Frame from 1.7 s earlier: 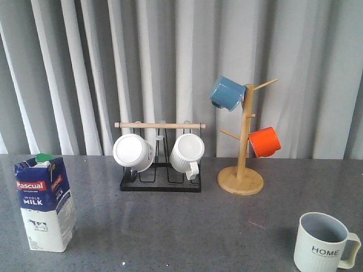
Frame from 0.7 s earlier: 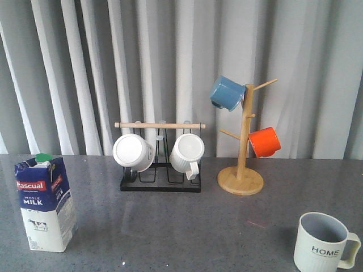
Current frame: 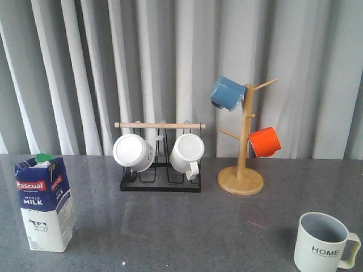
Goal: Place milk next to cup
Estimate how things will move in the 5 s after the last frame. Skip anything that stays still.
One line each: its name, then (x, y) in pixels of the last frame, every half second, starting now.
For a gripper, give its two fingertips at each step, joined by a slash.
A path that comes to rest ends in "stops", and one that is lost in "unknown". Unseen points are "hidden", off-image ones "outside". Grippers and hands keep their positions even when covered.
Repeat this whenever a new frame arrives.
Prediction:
white HOME mug: (324, 244) (324, 244) (324, 244) (324, 244) (324, 244) (324, 244) (324, 244) (324, 244) (323, 244) (270, 232) (223, 246)
robot's right gripper: outside outside outside outside outside outside outside outside (357, 252)/outside (286, 200)/(288, 200) (250, 243)/(252, 243)

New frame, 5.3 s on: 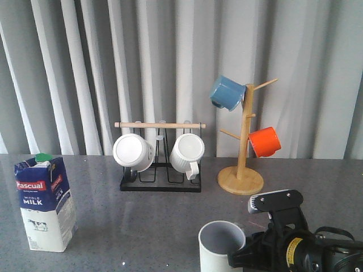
robot's left gripper: outside outside outside outside outside outside outside/(6, 108) outside/(5, 109) outside/(24, 131) outside/(32, 147) (7, 162)/(39, 159)
robot's right gripper: (247, 244)/(255, 242) (254, 231)/(273, 229) (314, 239)/(321, 236) outside outside stops

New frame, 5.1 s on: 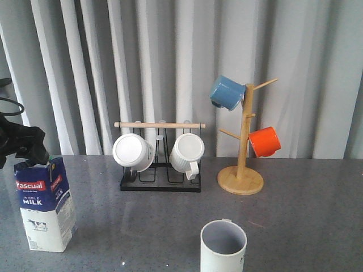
blue and white milk carton: (46, 204) (46, 204) (46, 204) (45, 204) (58, 185) (79, 153) (119, 169) (162, 196) (162, 208) (164, 218) (163, 226)
robot's left gripper: (7, 162)/(40, 160) (7, 162)/(39, 160) (8, 159)/(40, 158) (20, 176)/(49, 174) (23, 174)/(45, 173) (41, 135)/(61, 132) (106, 128)/(124, 125) (140, 164)/(158, 165) (144, 180)/(162, 180) (145, 180)/(163, 181) (146, 182)/(170, 181)

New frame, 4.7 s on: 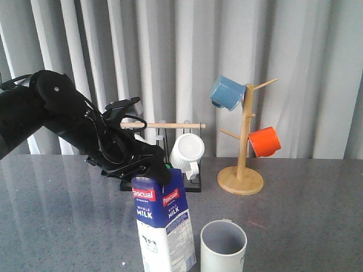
blue and white milk carton: (164, 222) (162, 228) (165, 229) (168, 230) stops
robot's left gripper: (145, 181)/(167, 181) (146, 180)/(169, 179) (120, 125)/(146, 124) outside outside outside outside outside outside stops

